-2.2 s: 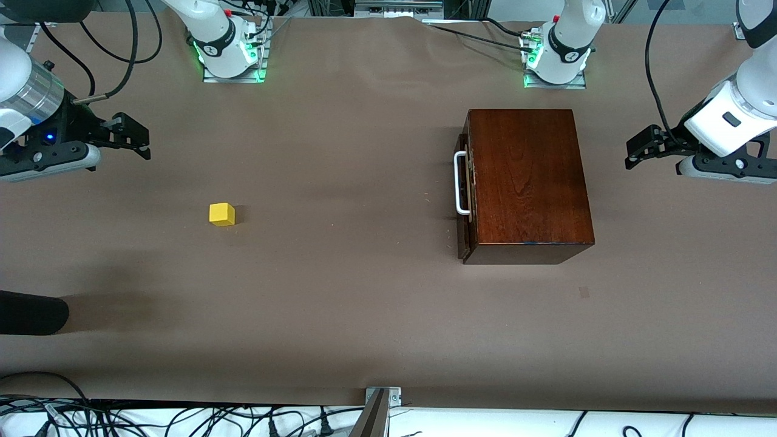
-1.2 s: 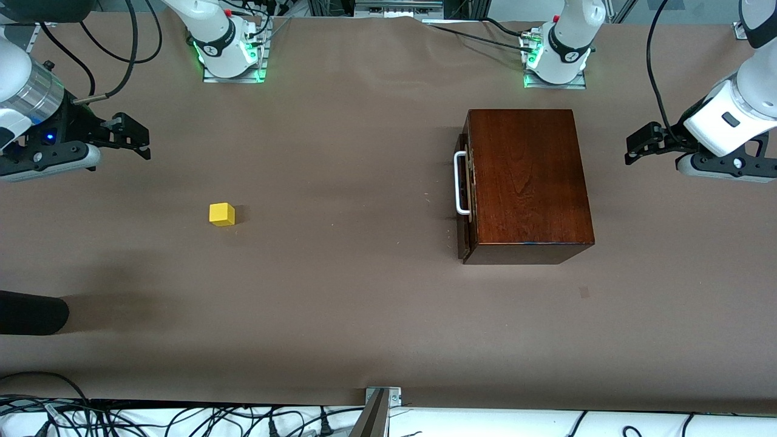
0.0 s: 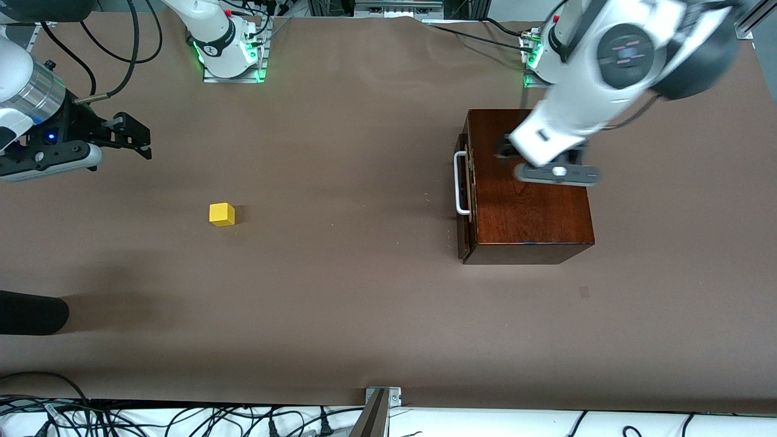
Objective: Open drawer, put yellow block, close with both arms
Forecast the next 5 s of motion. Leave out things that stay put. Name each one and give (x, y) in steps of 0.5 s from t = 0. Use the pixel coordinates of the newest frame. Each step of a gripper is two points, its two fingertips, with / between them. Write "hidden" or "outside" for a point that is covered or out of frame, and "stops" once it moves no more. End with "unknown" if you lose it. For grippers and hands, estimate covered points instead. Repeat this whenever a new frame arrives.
wooden drawer with white handle: (520, 183) (520, 183) (520, 183) (520, 183) (520, 183) (514, 183) (506, 183) (488, 183) (477, 183) stops
robot's left gripper: (509, 155)/(552, 159) (434, 155)/(473, 159) (428, 165)/(464, 167) (428, 167)/(463, 168) (424, 176)/(457, 177) (422, 176)/(455, 176) (409, 177)/(442, 177) (388, 178)/(421, 177) (378, 175)/(411, 175) (387, 167)/(421, 164) (442, 156)/(485, 156)
robot's right gripper: (97, 166)/(147, 156) (96, 166)/(146, 156) (95, 166)/(145, 156) (108, 168)/(155, 158) (153, 204)/(192, 197) (184, 215)/(219, 210) (199, 222)/(231, 217) (206, 220)/(237, 216) (212, 218)/(234, 215) (210, 221)/(228, 219) (193, 224)/(213, 220)

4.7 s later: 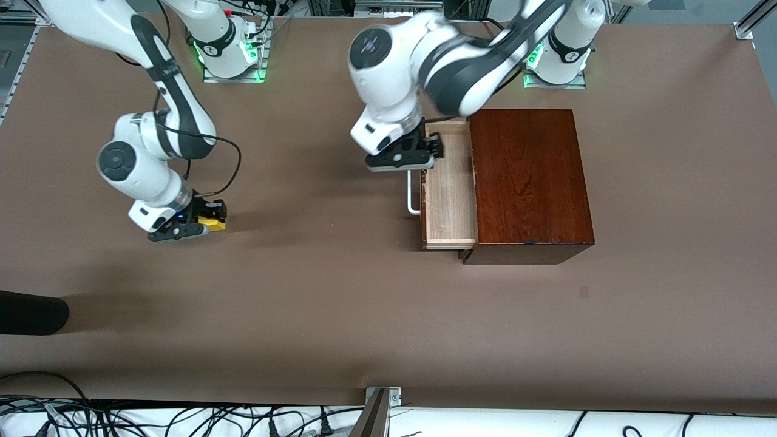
yellow block: (212, 220) (213, 219) (305, 190) (375, 168) (444, 145) (439, 157) (439, 162) (439, 167) stops
robot's left gripper: (396, 162)/(433, 160) (488, 162)/(535, 165) (606, 178)/(655, 186) (635, 175)/(685, 180) (638, 171)/(687, 173) (635, 165)/(684, 168) (635, 165)/(684, 168) (635, 165)/(684, 168) (634, 164)/(683, 167) (633, 159)/(682, 162) (602, 118)/(642, 139)
robot's right gripper: (203, 223)/(221, 220) (199, 224)/(221, 217) (300, 193)/(318, 178) (418, 144)/(427, 126) (447, 156)/(449, 138) (442, 166)/(442, 148) (443, 172)/(442, 154) (441, 179)/(440, 161) (439, 183)/(437, 153) (379, 183)/(390, 147) (180, 193)/(225, 161)

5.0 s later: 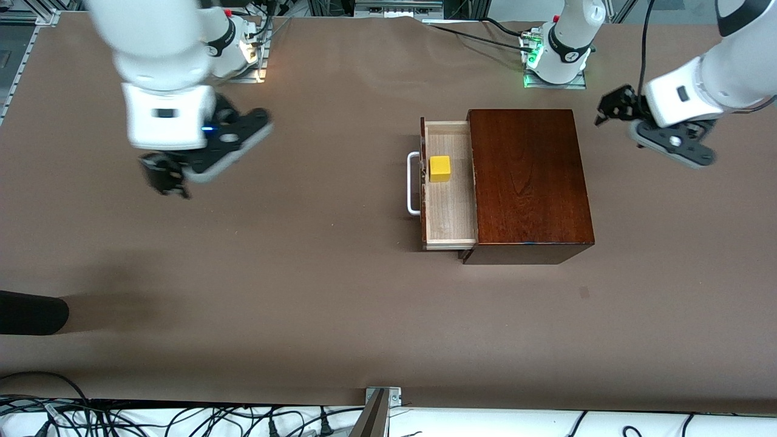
wooden drawer with white handle: (474, 183) (474, 183) (474, 183) (474, 183) (474, 183) (482, 183) (516, 183) stops
robot's left gripper: (603, 119)/(644, 140) (497, 99)/(518, 135) (424, 138)/(431, 177) (388, 160)/(385, 195) (394, 167)/(387, 198) (413, 163)/(406, 194) (450, 166)/(446, 200) (452, 167)/(448, 201) (471, 158)/(474, 197) (552, 160)/(574, 203) (619, 169)/(663, 201)
robot's right gripper: (184, 194)/(228, 161) (110, 178)/(166, 150) (81, 167)/(143, 142) (46, 140)/(103, 116) (82, 125)/(135, 111) (85, 135)/(136, 125) (69, 138)/(122, 130) (64, 146)/(117, 139) stops

